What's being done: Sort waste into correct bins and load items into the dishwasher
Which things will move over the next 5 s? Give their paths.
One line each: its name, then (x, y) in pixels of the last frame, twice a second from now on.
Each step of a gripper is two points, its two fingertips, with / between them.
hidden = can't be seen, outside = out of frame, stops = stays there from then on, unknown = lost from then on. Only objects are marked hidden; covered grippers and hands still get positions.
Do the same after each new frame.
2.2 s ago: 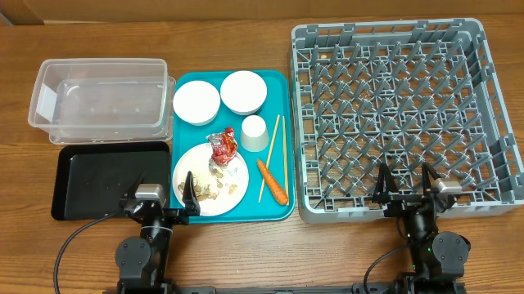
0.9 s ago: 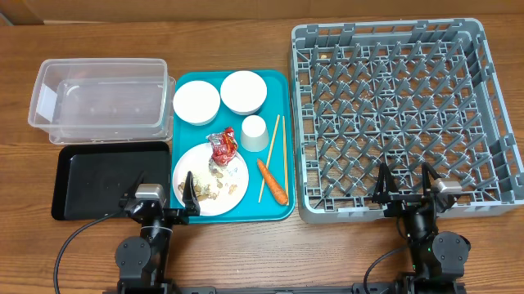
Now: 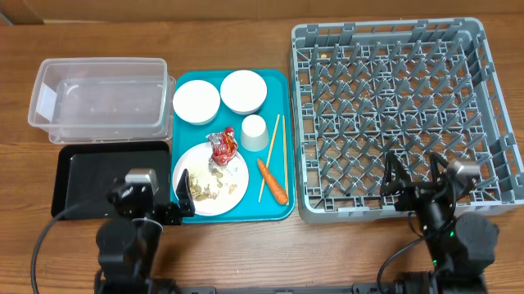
red foil wrapper: (223, 146) (223, 146) (223, 146) (224, 146) (227, 151) (226, 143) (182, 97) hidden (122, 101) stops
robot's left gripper: (139, 171)/(185, 170) (139, 163)/(185, 160) (146, 154)/(191, 150) (189, 161)/(217, 155) (207, 163)/(228, 163) (212, 164)/(212, 164) (163, 91)/(163, 91) (122, 107)/(149, 97) (219, 168)/(245, 170) (223, 174)/(244, 176) (229, 175)/(240, 175)
robot's right gripper: (389, 152)/(430, 152) (384, 135)/(425, 143) (378, 140)/(417, 149) stops

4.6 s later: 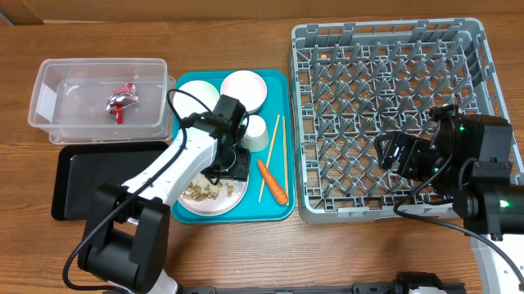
red foil wrapper: (122, 101) (122, 101) (122, 101) hidden hidden hidden (100, 91) stops
crumpled white tissue: hidden (237, 179) (228, 166) (177, 147) (125, 128) hidden hidden (105, 116) stops
robot's left gripper: (225, 174)/(244, 175) (233, 175)/(236, 175) (225, 155)/(226, 155) (120, 94)/(121, 94) (102, 102)/(127, 88) (114, 129)/(142, 114) (150, 163)/(181, 153) (123, 187)/(158, 169) (117, 188)/(150, 166) stops
robot's right gripper: (376, 142)/(415, 151) (376, 141)/(415, 151) (376, 141)/(415, 151) (376, 141)/(415, 151) (376, 141)/(415, 151) (376, 141)/(415, 150) (369, 136)/(408, 145) (293, 113)/(332, 105) (249, 125)/(284, 110) (243, 132)/(276, 121) (241, 135)/(266, 127)

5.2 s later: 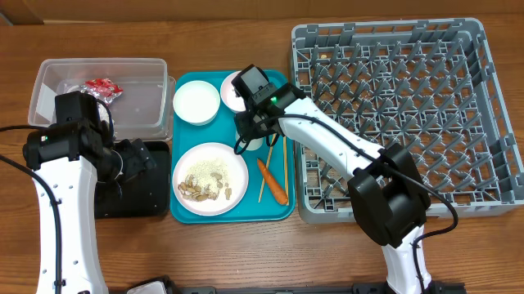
white cup: (251, 133) (269, 109) (410, 78) (459, 113) (448, 125) (442, 128) (435, 129) stops
robot's right gripper: (243, 132)/(262, 125) (264, 99)/(285, 94) (406, 63)/(431, 71) (460, 96)/(483, 109) (447, 111)/(470, 124) (438, 117)/(472, 135) (441, 121)/(481, 143) (438, 120)/(477, 142) (405, 91)/(441, 107) (262, 71)/(294, 64) (253, 88)/(281, 84)

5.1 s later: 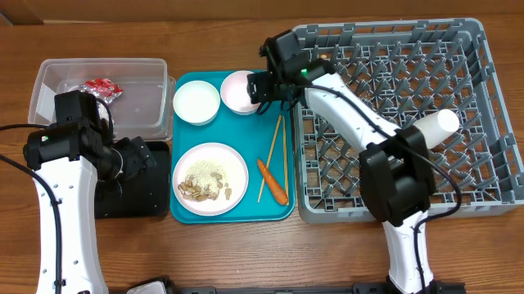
pale pink bowl: (243, 92) (246, 97) (252, 99) hidden (475, 42) (457, 49) (428, 60) (405, 69) hidden (395, 67) (395, 67)
robot's right gripper: (250, 91)/(278, 86) (258, 103)/(264, 102) (275, 92)/(276, 92) (395, 32)/(396, 32) (491, 52)/(491, 52) (459, 67)/(461, 67) (426, 76)/(429, 76) (387, 89)/(423, 92) (313, 62)/(352, 67) (226, 98)/(258, 93) (206, 108)/(232, 105)

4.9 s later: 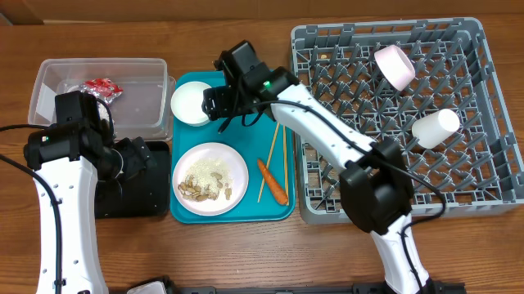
white bowl: (194, 104) (194, 104) (194, 106) (242, 93) (416, 74) (431, 90) (408, 96) (413, 98) (408, 103) (389, 113) (383, 116)
robot's right gripper: (206, 108)/(233, 104) (207, 103)/(224, 101) (213, 113)/(219, 112) (269, 86)/(269, 86) (445, 75)/(445, 75) (436, 104)/(437, 104) (418, 109)/(418, 109) (432, 112)/(432, 112) (418, 117)/(418, 117) (363, 141)/(398, 149) (386, 103)/(425, 130)

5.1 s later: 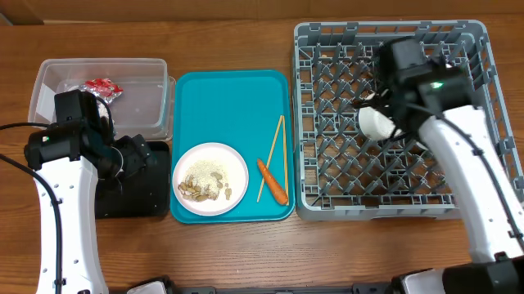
red foil wrapper: (100, 91) (100, 91) (100, 91) (100, 91) (101, 90) (103, 84) (106, 75) (107, 67) (106, 62) stops
crumpled white tissue: (105, 116) (105, 116) (105, 116) (105, 116) hidden hidden hidden hidden hidden hidden (109, 83)
clear plastic bin: (102, 100) (102, 100) (102, 100) (102, 100) (102, 100) (103, 94) (104, 86) (107, 77) (108, 72) stops
robot's left gripper: (118, 183)/(151, 160) (184, 156)/(224, 152) (225, 174)/(259, 180) (218, 177)/(249, 180) (156, 159)/(156, 159) (124, 145)/(124, 145) (110, 124)/(111, 123) (113, 108)/(115, 106) (134, 113)/(139, 109) (138, 136)/(143, 133) (139, 153)/(139, 153)
robot's right gripper: (391, 104)/(431, 131) (430, 116)/(464, 148) (442, 134)/(475, 168) stops

